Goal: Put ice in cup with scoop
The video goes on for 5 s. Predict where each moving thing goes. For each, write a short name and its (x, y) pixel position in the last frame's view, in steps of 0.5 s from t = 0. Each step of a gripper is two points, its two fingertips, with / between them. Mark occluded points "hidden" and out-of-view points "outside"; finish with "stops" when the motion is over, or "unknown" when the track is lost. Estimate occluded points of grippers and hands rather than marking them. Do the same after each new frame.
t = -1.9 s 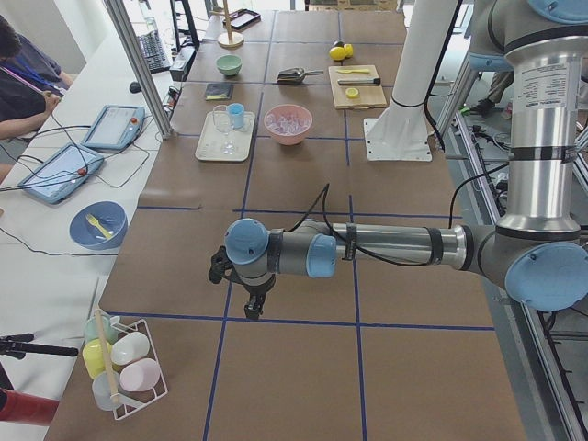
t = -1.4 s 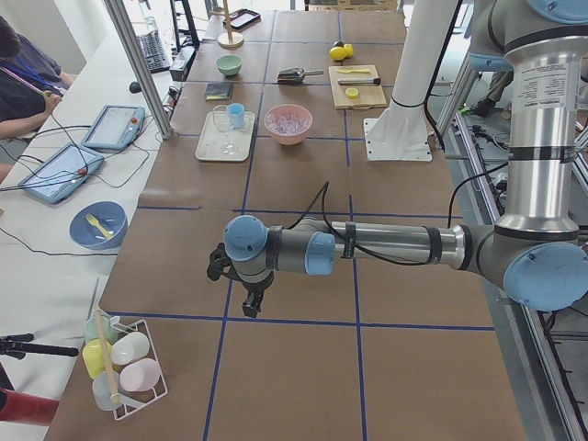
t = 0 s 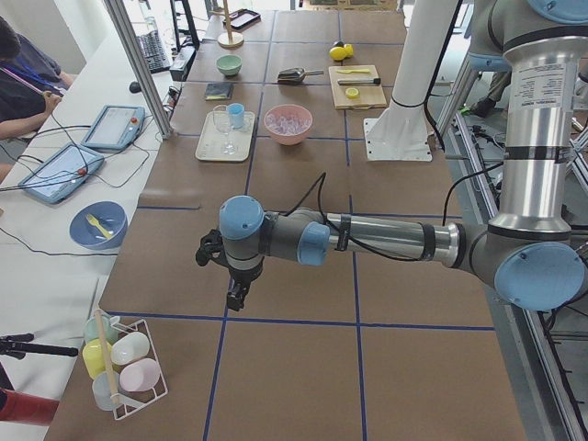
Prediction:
robot's left gripper: (238, 303)/(253, 274) (208, 280)/(228, 253) (190, 256)/(214, 235) (198, 224)/(225, 211) (232, 190)/(258, 184) (259, 171)/(282, 169) (268, 160)/(290, 161) (276, 150)/(297, 151) (282, 145)/(303, 145) stops
robot's right gripper: (304, 5)/outside (303, 4)/outside (302, 6)/outside (297, 14)/(296, 7) (295, 23)/(293, 17) (296, 39)/(295, 31) (300, 52)/(299, 44) (301, 54)/(301, 46) (301, 55)/(301, 46) (305, 66)/(307, 57) (313, 75)/(314, 65)

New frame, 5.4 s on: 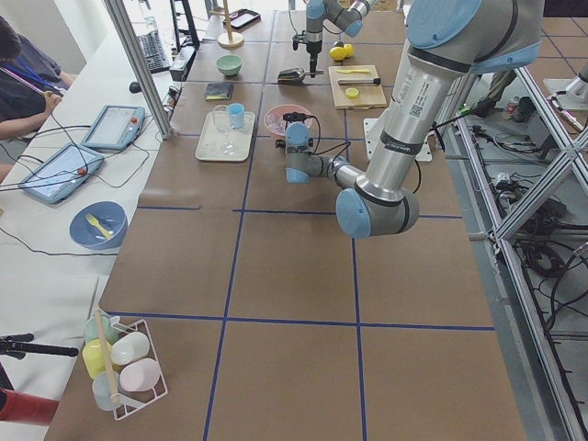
metal scoop: (295, 75) (295, 75) (295, 75) (296, 75) (296, 77) (297, 78) (298, 79) (300, 84) (302, 89) (302, 94) (300, 98)
robot's right gripper: (316, 76)/(317, 66) (319, 77)/(320, 68) (320, 76)/(320, 73) (320, 76)/(320, 73) (321, 74)/(320, 71) (319, 72)/(316, 70) (323, 71)/(321, 68) (328, 70)/(325, 68) (325, 67)/(322, 65) (323, 70)/(319, 68) (320, 75)/(316, 73)

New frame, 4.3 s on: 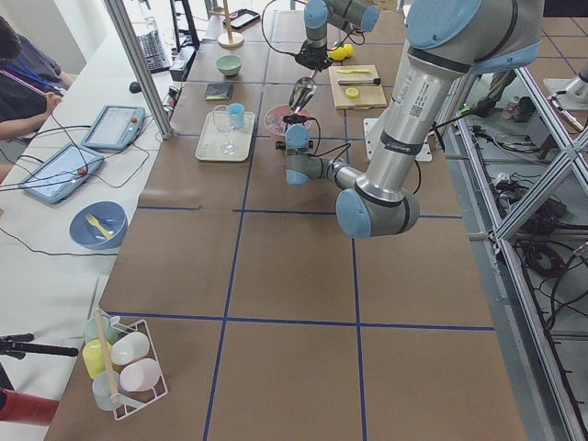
metal scoop: (303, 93) (301, 97) (298, 102) (294, 108) (292, 111) (290, 114) (289, 116) (288, 115) (287, 109) (287, 103) (281, 97)
robot's right gripper: (324, 69)/(320, 66) (321, 75)/(317, 72) (319, 77)/(315, 75) (314, 85)/(310, 83) (311, 93)/(307, 91) (309, 96)/(306, 94) (309, 98)/(305, 96) (309, 101)/(305, 98) (312, 97)/(308, 95) (310, 96)/(307, 94) (307, 89)/(303, 86)

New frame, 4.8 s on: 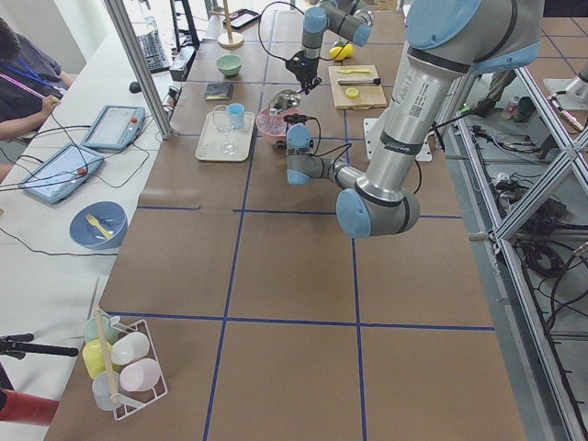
metal scoop: (287, 100) (275, 94) (264, 87) (256, 82) (256, 80) (256, 78) (255, 76) (255, 76) (256, 75) (256, 65) (257, 55)
robot's right gripper: (309, 92)/(306, 90) (302, 86)/(299, 83) (289, 78)/(286, 76) (277, 70)/(274, 67) (276, 61)/(274, 59) (281, 56)/(278, 54) (280, 55)/(277, 53) (280, 55)/(277, 53) (280, 55)/(277, 53) (279, 54)/(276, 52) (277, 46)/(275, 43)

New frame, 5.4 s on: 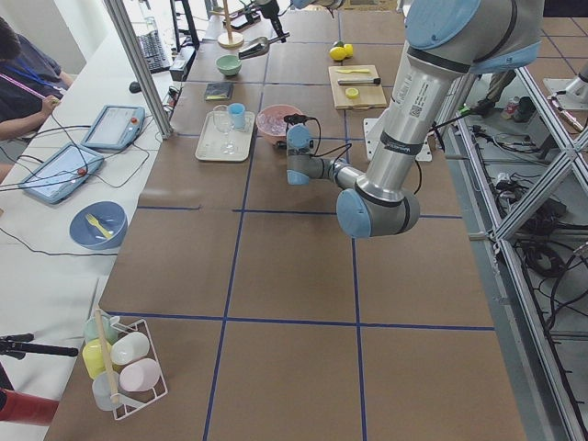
metal scoop: (258, 46) (274, 45) (289, 46) (295, 59) (301, 72) stops
robot's left gripper: (283, 146)/(304, 146) (282, 146)/(302, 146) (282, 146)/(302, 146) (282, 146)/(303, 146) (282, 146)/(303, 146) (282, 146)/(303, 146) (282, 146)/(302, 146) (273, 144)/(294, 144) (255, 156)/(277, 155) (229, 185)/(253, 179) (196, 229)/(219, 212)
robot's right gripper: (293, 37)/(292, 35) (307, 35)/(307, 32) (317, 47)/(317, 45) (323, 67)/(324, 65) (327, 74)/(327, 72) (327, 76)/(328, 72) (319, 70)/(321, 62) (303, 45)/(302, 37) (301, 17)/(296, 8) (312, 2)/outside (316, 3)/outside

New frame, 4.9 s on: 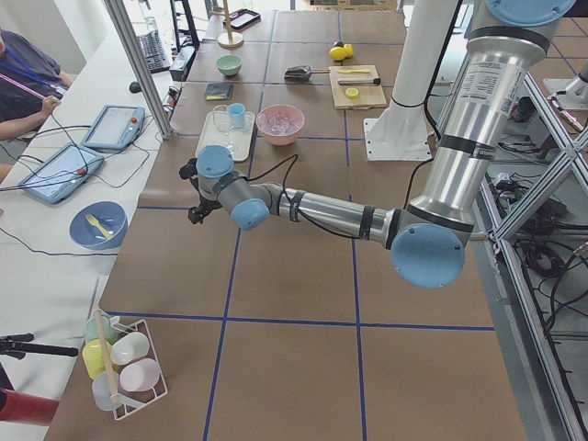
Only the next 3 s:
robot's left gripper: (202, 219)/(226, 205) (190, 267)/(212, 243) (217, 316)/(230, 284) (230, 325)/(242, 292) (236, 321)/(248, 289) stops

